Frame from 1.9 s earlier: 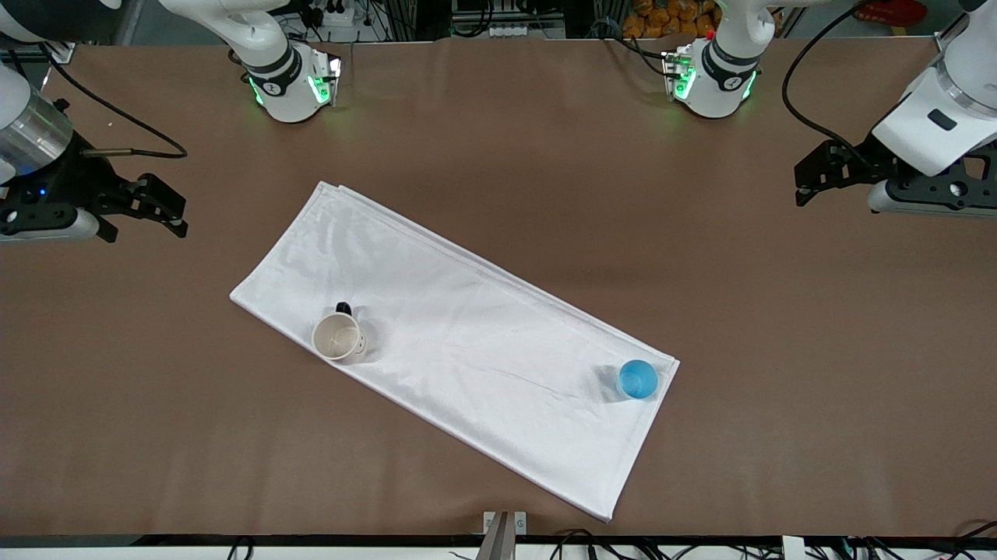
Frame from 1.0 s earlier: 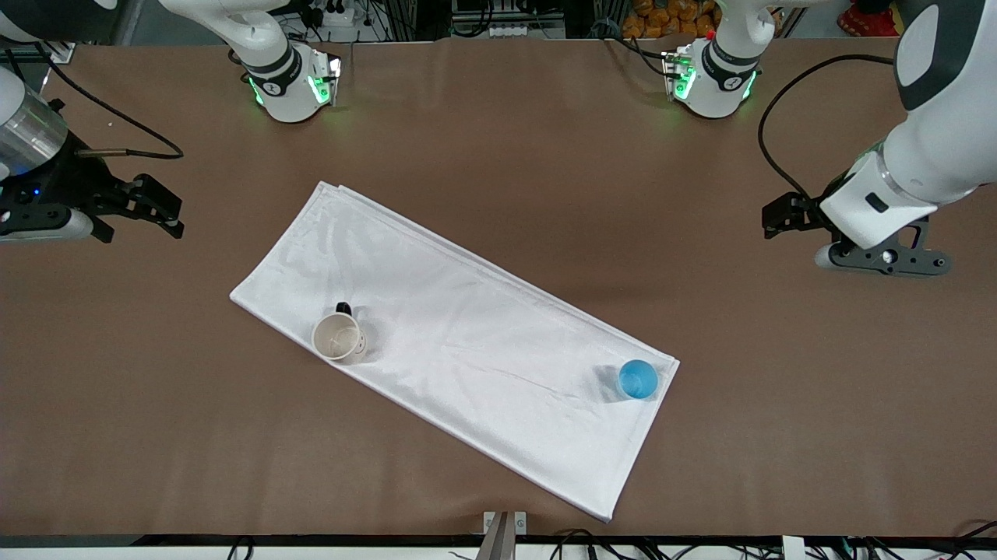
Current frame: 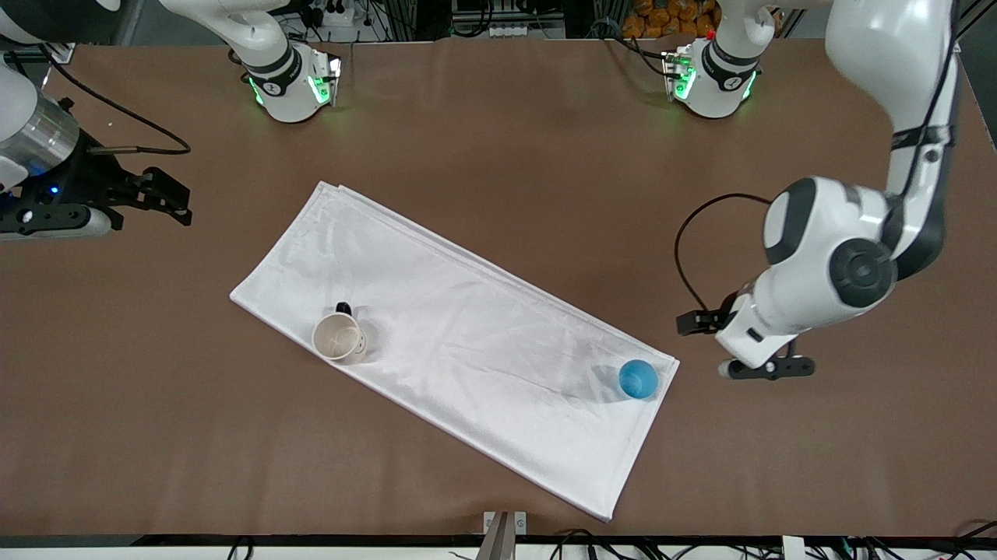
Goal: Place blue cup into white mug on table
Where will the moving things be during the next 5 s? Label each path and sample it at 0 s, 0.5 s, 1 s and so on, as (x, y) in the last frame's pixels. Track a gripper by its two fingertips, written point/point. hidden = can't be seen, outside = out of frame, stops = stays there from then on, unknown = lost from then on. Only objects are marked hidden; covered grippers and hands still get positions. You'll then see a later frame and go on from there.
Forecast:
blue cup: (637, 380) (637, 380) (637, 380) (637, 380) (636, 380) (634, 381) (638, 383) (654, 380) (670, 372) stops
white mug with black handle: (340, 336) (340, 336) (340, 336) (340, 336) (340, 336) (340, 336) (340, 336) (340, 336) (340, 336) (338, 337) (378, 331)
robot's left gripper: (684, 332)/(732, 329) (657, 356)/(702, 354) (648, 378)/(690, 373) (635, 381)/(676, 376) (635, 382)/(654, 377) (641, 380)/(643, 380) (646, 385)/(647, 384) (663, 382)/(665, 381) (684, 372)/(686, 372) stops
robot's right gripper: (125, 224)/(187, 219) (131, 223)/(194, 218) (134, 222)/(197, 217) (184, 235)/(242, 227) (243, 265)/(292, 257) (284, 271)/(330, 266) (304, 278)/(348, 274) (327, 284)/(368, 283) (328, 298)/(363, 298) (338, 306)/(346, 306) (354, 301)/(363, 301)

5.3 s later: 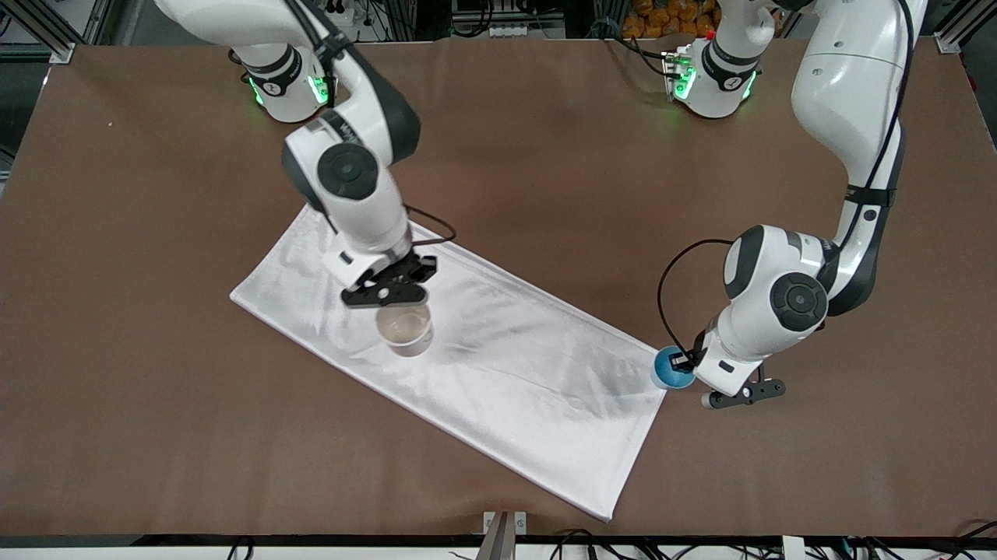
blue cup: (673, 370) (681, 358) (689, 346) (694, 332) (691, 310) (679, 275) (634, 232) (618, 225) (603, 221) (596, 229) (597, 235)
white mug with black handle: (405, 327) (482, 283) (560, 240) (595, 228) (600, 234) stops
robot's left gripper: (685, 369)/(687, 369) (689, 369)/(691, 368) (702, 350)/(705, 350) (707, 335)/(709, 335) (711, 317)/(714, 317) (694, 278)/(696, 278) (651, 234)/(653, 234) (624, 218)/(626, 218) (618, 222)/(620, 222) (610, 227)/(612, 227) (604, 236)/(617, 237)
robot's right gripper: (402, 286)/(411, 286) (509, 232)/(518, 230) (563, 204)/(571, 200) (578, 200)/(585, 197) (563, 209)/(586, 199) (544, 176)/(587, 162) (409, 154)/(467, 139) (239, 185)/(305, 182) (140, 221)/(205, 222) (111, 235)/(175, 238) (96, 244)/(162, 247)

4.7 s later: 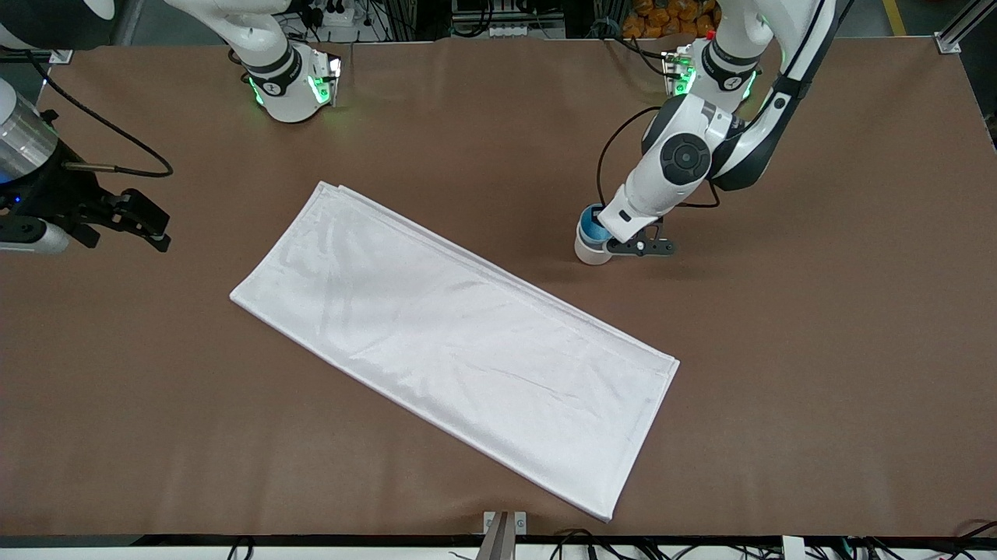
robot's left gripper: (609, 229)/(611, 229) (608, 243)/(632, 243) (685, 287)/(733, 285) (743, 282)/(794, 284) (741, 245)/(794, 247) (756, 217)/(812, 219) (808, 235)/(873, 236) (802, 198)/(869, 205) (809, 172)/(880, 180) (806, 172)/(875, 184) (815, 177)/(884, 187)
robot's right gripper: (99, 242)/(164, 246) (95, 242)/(161, 246) (91, 238)/(159, 241) (98, 238)/(165, 241) (98, 238)/(166, 240) (100, 238)/(168, 240) (102, 237)/(170, 239) (104, 237)/(171, 239) (104, 237)/(171, 239) (105, 237)/(172, 238) (111, 226)/(177, 228)

